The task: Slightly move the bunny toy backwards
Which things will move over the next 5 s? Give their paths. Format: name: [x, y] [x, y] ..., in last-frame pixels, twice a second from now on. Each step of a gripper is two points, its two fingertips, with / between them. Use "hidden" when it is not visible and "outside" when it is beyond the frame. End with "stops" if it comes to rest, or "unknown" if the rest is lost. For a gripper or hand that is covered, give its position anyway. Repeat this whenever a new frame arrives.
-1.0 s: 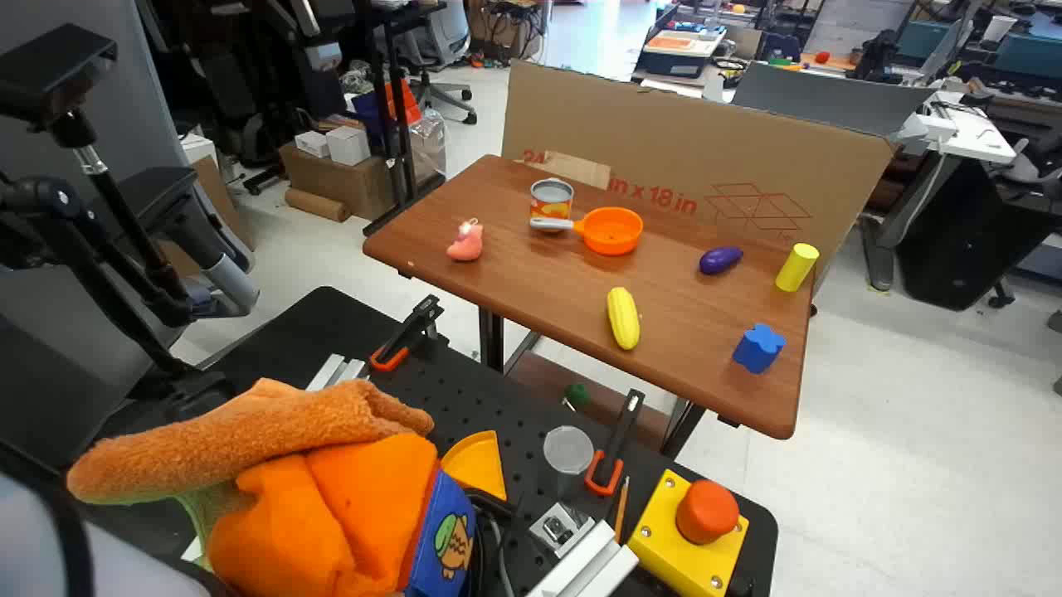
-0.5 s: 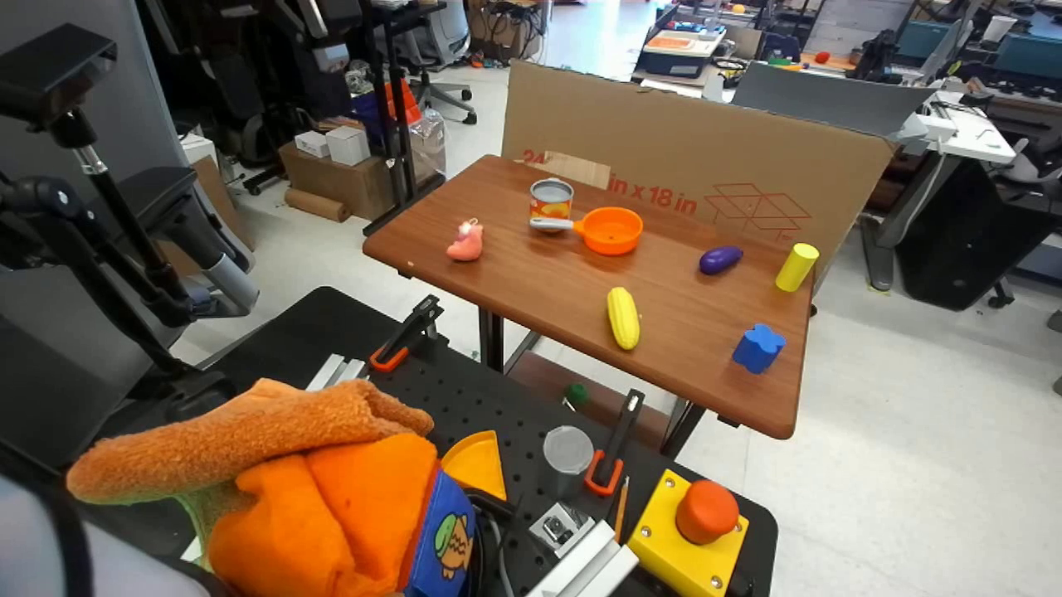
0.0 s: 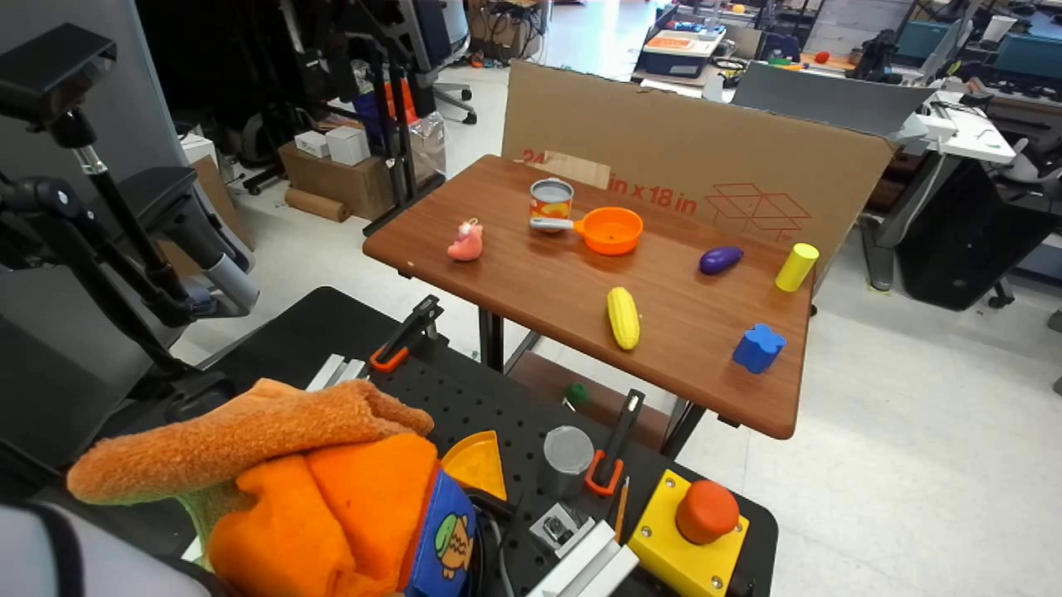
pink bunny toy: [466, 242] [466, 242] [464, 242] [462, 242] [458, 242] [458, 202] [458, 162] [478, 147] [494, 167] [486, 178] [480, 181]
gripper: [424, 111]/[354, 99] [480, 178]/[422, 161] [505, 218]/[455, 200] [495, 242]/[449, 226] [476, 245]/[451, 236] [465, 228]/[459, 225] [460, 170]/[455, 168] [489, 140]/[484, 138] [508, 175]/[503, 173] [492, 182]/[472, 171] [460, 157]/[426, 142]

